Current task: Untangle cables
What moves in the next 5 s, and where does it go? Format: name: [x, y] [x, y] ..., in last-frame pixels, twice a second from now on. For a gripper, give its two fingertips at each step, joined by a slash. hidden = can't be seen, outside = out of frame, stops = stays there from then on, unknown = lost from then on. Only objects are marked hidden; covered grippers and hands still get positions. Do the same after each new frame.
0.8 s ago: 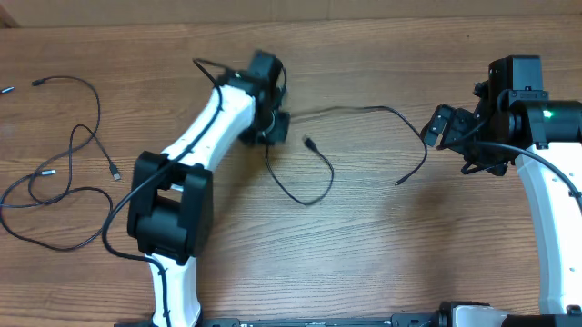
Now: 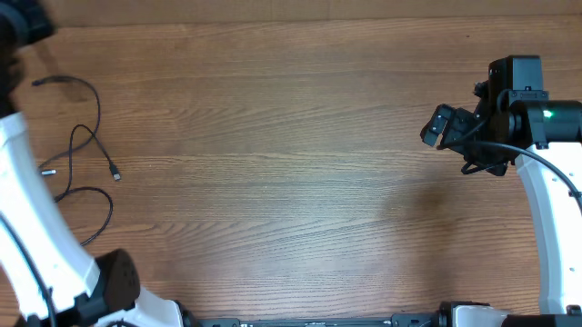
short black cable: hidden [69, 160] [103, 170] [107, 177] stops
robot's left gripper: [13, 1]/[13, 1] outside outside/[26, 41] [4, 68]/[63, 38] [42, 108]/[96, 77] stops
robot's right gripper: [425, 135]/[471, 155] [425, 135]/[471, 155] [425, 135]/[471, 155] [425, 135]/[471, 155] [425, 135]/[471, 155] [439, 133]/[488, 154] [461, 177]/[517, 191] [498, 162]/[557, 163] [481, 164]/[533, 162] [456, 171]/[502, 170] [434, 177]/[475, 184]

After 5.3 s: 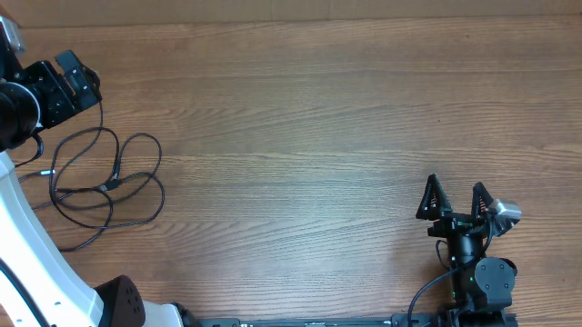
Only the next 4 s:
robot's left gripper: [43, 109]/[96, 79] [43, 109]/[96, 79] [61, 103]/[116, 77] [111, 96]/[176, 91] [152, 167]/[206, 170] [167, 188]/[216, 194] stops

